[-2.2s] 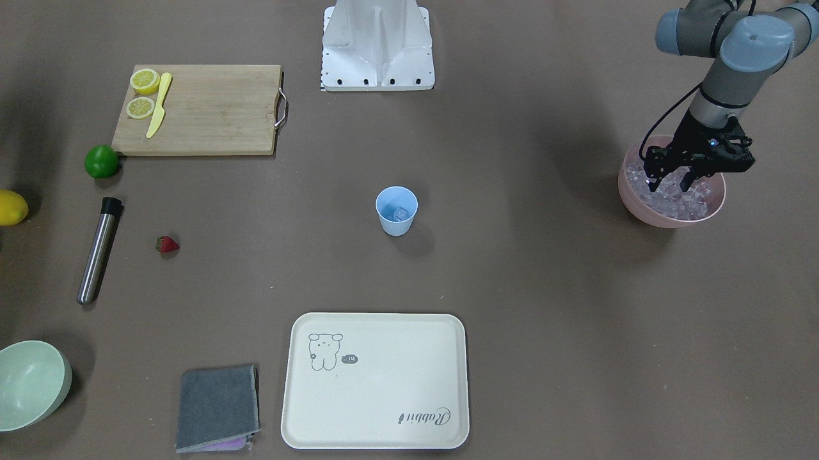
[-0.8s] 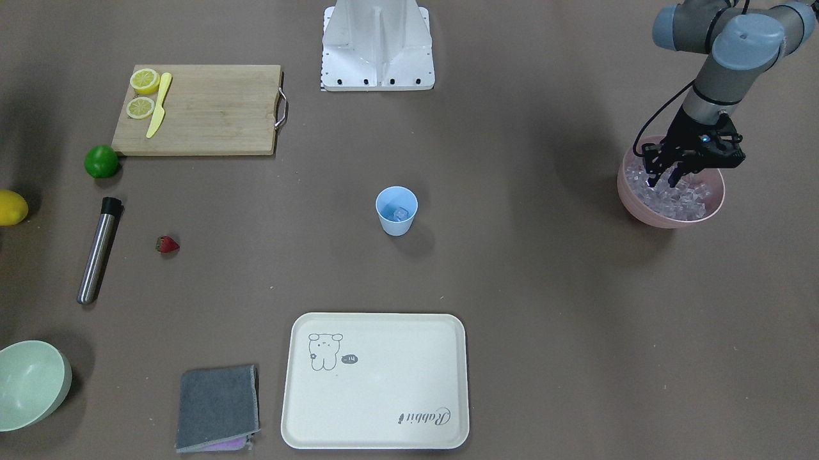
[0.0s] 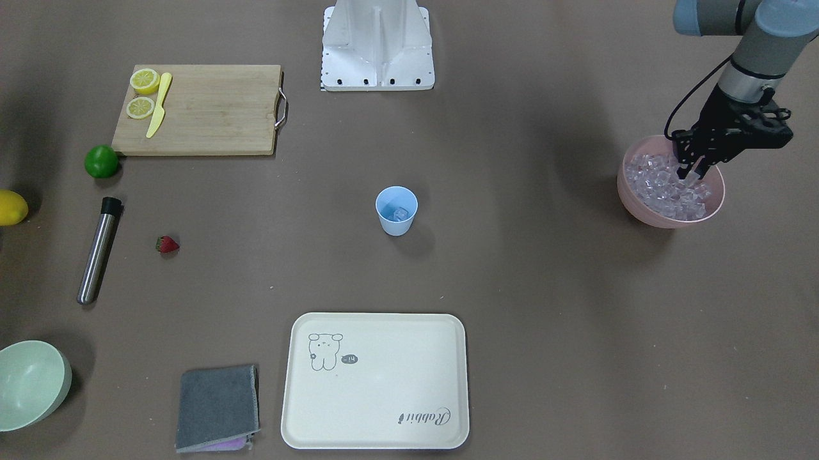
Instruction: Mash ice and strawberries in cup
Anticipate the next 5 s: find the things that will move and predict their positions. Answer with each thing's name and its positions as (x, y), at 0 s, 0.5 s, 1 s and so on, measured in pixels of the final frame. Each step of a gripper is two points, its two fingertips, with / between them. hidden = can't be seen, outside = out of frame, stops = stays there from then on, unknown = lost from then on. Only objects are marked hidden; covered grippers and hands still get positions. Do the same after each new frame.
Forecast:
clear ice cube: (691, 178) (677, 189) (575, 193) (464, 195) (402, 199) (399, 204) (396, 209) stops
robot's left gripper: (696, 177)/(682, 177) (653, 201)/(639, 200) (503, 207)/(489, 206) (421, 194)/(407, 193) (404, 198)/(390, 198) (420, 188)/(377, 184) (495, 184)/(446, 184) (607, 187)/(556, 188) (636, 184)/(584, 185) stops
robot's right gripper: outside outside outside outside outside outside outside (113, 237)/(57, 249) (160, 252)/(111, 265) (177, 251)/(130, 264) (191, 242)/(146, 256)

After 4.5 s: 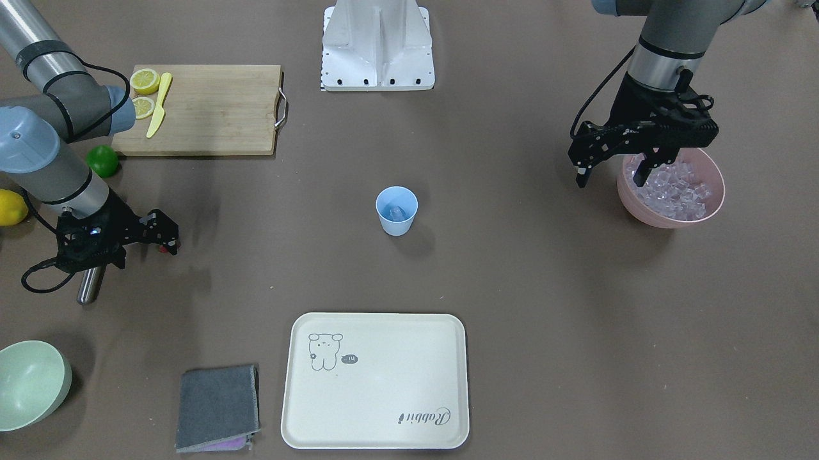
red strawberry: (166, 244) (165, 244) (164, 244) (169, 244) (190, 246) (272, 226) (390, 195) (393, 194) (394, 194) (396, 196) (400, 204)
robot's left gripper: (634, 185)/(581, 185) (636, 183)/(583, 184) (638, 183)/(585, 184) (640, 181)/(587, 182) (645, 182)/(593, 184) (694, 177)/(643, 184) (735, 162)/(686, 173) stops
robot's right gripper: (177, 251)/(130, 264) (191, 242)/(146, 256) (186, 240)/(150, 252) (176, 241)/(160, 246) (188, 244)/(171, 250) (301, 227)/(285, 235) (398, 190)/(382, 200) (418, 181)/(403, 190) (402, 189)/(387, 197) (404, 188)/(382, 199) (406, 185)/(362, 205)

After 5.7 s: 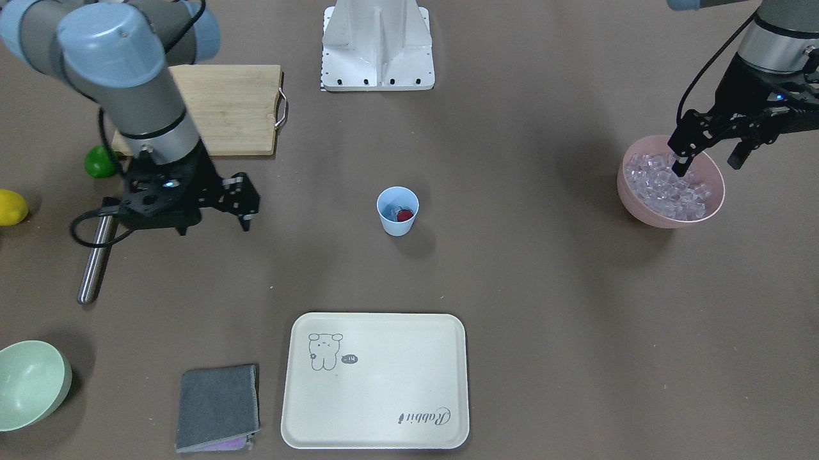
steel muddler with black tip: (100, 250) (100, 250) (100, 250) (100, 250) (100, 250) (101, 251) (114, 262) (128, 274) (192, 256) (263, 235) (333, 214)
robot's left gripper: (730, 167)/(678, 174) (728, 177)/(673, 179) (726, 184)/(671, 185) (725, 187)/(670, 188) (724, 188)/(669, 188) (724, 188)/(668, 188) (724, 189)/(668, 189) (730, 189)/(674, 190) (818, 193)/(764, 205) outside outside
robot's right gripper: (250, 227)/(194, 232) (133, 238)/(77, 244) (124, 263)/(73, 269) (123, 279)/(74, 283) (123, 282)/(73, 286) (120, 283)/(84, 286) (114, 289)/(100, 291) (134, 311)/(117, 314) (193, 314)/(174, 321) (264, 268)/(249, 282) (342, 214)/(330, 229)

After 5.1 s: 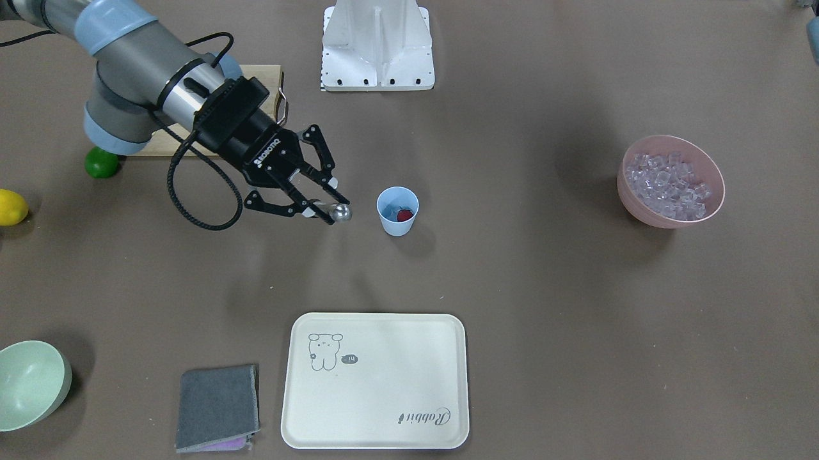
steel muddler with black tip: (340, 212) (369, 195) (396, 179) (398, 183) (400, 188) (402, 191) (402, 197) (410, 183) stops
robot's right gripper: (349, 208)/(337, 223) (396, 157)/(386, 172) (405, 168)/(396, 183) (403, 170)/(394, 184) (407, 176)/(398, 191) (415, 177)/(406, 191) (414, 184)/(404, 197) (421, 166)/(411, 180) (419, 158)/(408, 173) (418, 168)/(408, 181) (416, 173)/(406, 185)

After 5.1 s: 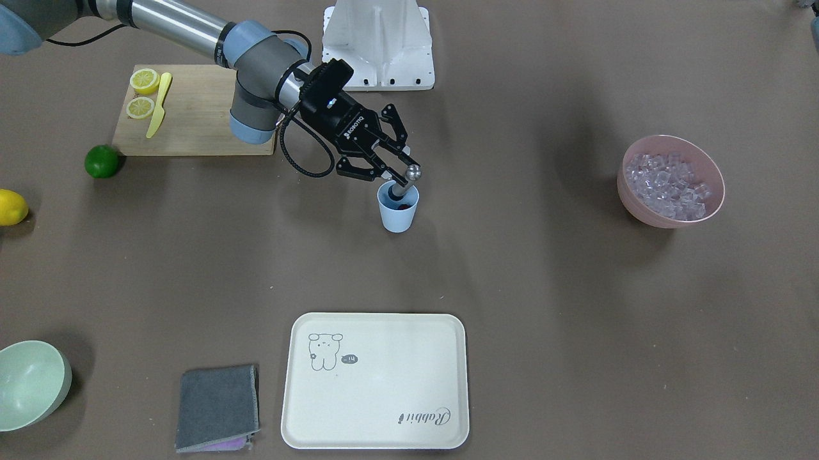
steel muddler with black tip: (404, 184) (403, 190) (401, 197) (391, 213) (259, 259) (135, 290) (109, 273) (99, 259) (104, 257) (108, 257) (110, 261)
robot's right gripper: (415, 173)/(405, 186) (412, 178)/(402, 190) (421, 182)/(409, 195) (413, 204)/(397, 219) (264, 297)/(245, 306) (102, 320)/(82, 324) (94, 305)/(76, 306) (109, 296)/(92, 298) (109, 291)/(93, 292) (118, 292)/(102, 293) (121, 300)/(92, 302)

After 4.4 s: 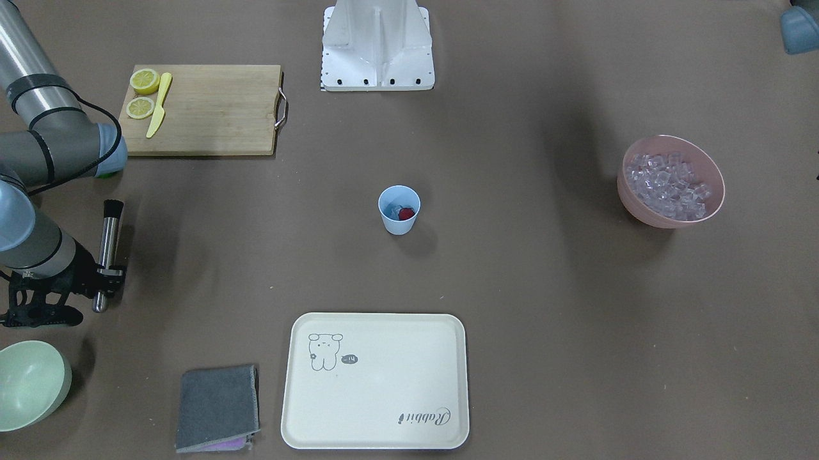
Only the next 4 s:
robot's left gripper: outside outside outside outside/(818, 184) outside/(801, 177) outside/(813, 175) outside outside outside
robot's right gripper: (117, 292)/(101, 293) (117, 298)/(100, 300) (116, 305)/(62, 310) (47, 302)/outside outside outside outside stops

